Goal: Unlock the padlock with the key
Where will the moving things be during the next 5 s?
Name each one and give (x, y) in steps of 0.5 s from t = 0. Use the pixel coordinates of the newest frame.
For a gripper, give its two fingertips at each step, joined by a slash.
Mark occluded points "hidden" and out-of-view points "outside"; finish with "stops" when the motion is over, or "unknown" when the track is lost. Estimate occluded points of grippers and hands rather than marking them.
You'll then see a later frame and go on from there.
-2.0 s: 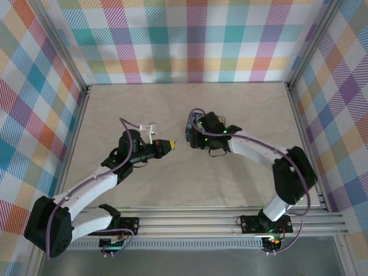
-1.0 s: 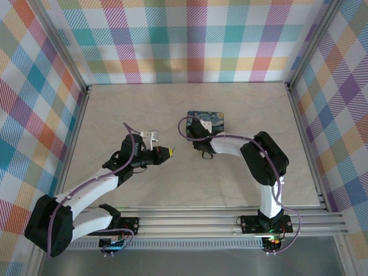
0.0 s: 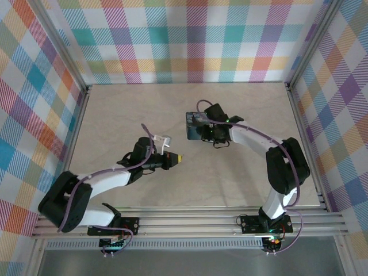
blue Starry Night tin box: (204, 126) (200, 130) (200, 132) (202, 131) (205, 131) (206, 131) (207, 133) stops
small silver key: (182, 157) (194, 154) (196, 148) (197, 146) (197, 145) (198, 145) (198, 145) stops
robot's left gripper: (180, 158)/(180, 158) (194, 154)/(194, 154) (196, 147)/(196, 147) (197, 145)/(197, 145) stops

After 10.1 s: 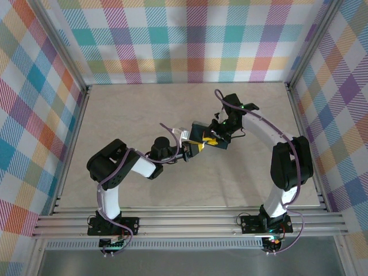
robot's left gripper: (201, 144)/(201, 144) (200, 143)/(200, 143) (202, 143)/(202, 143) (202, 143)/(202, 143) (202, 141)/(202, 141) (198, 138)/(200, 137) (195, 139)/(198, 139) (199, 144)/(201, 145) (200, 148)/(202, 149) stops

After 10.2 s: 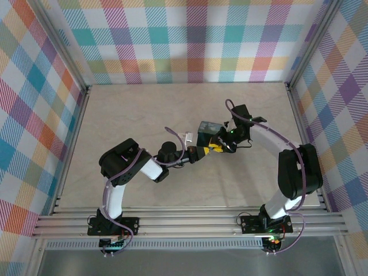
blue Starry Night tin box: (216, 137) (222, 135) (223, 136) (224, 138) (224, 139) (224, 138) (220, 138) (207, 137) stops
small silver key: (210, 149) (213, 147) (214, 150) (214, 156) (213, 155) (213, 155) (212, 156) (209, 157) stops
small padlock: (212, 145) (215, 144) (215, 146) (214, 153) (214, 153) (214, 153) (213, 153) (211, 152) stops
robot's left gripper: (209, 149)/(209, 149) (213, 147)/(213, 147) (213, 150)/(213, 150) (212, 157)/(212, 157) (211, 156)/(211, 156) (211, 157)/(211, 157) (211, 157)/(211, 157) (208, 158)/(209, 158) (202, 159)/(206, 160) (205, 157)/(210, 159) (208, 156)/(212, 158)
robot's right gripper: (210, 146)/(212, 148) (213, 144)/(215, 146) (213, 146)/(217, 149) (213, 150)/(219, 155) (214, 151)/(220, 157) (211, 150)/(217, 156) (213, 152)/(213, 153) stops

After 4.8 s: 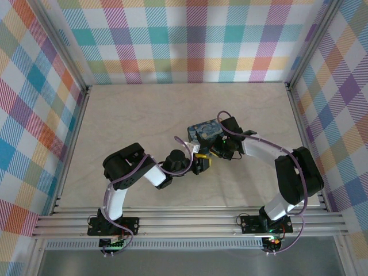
small silver key: (209, 155) (209, 155) (209, 156) (209, 157) (208, 157) (208, 157) (204, 161) (200, 159) stops
small padlock: (210, 152) (210, 152) (210, 153) (209, 153) (209, 154) (208, 154) (206, 156) (202, 157) stops
robot's left gripper: (206, 157)/(211, 159) (208, 158)/(211, 159) (209, 159)/(209, 159) (207, 158)/(207, 158) (206, 158)/(206, 158) (207, 158)/(207, 158) (200, 161)/(203, 162) (193, 163)/(197, 162) (196, 158)/(198, 157) (197, 158)/(199, 157) (199, 158)/(201, 157)
robot's right gripper: (212, 152)/(212, 152) (211, 152)/(211, 152) (208, 149)/(214, 153) (208, 150)/(215, 156) (205, 151)/(211, 157) (206, 151)/(208, 154) (204, 153)/(207, 156) (200, 154)/(203, 156) stops

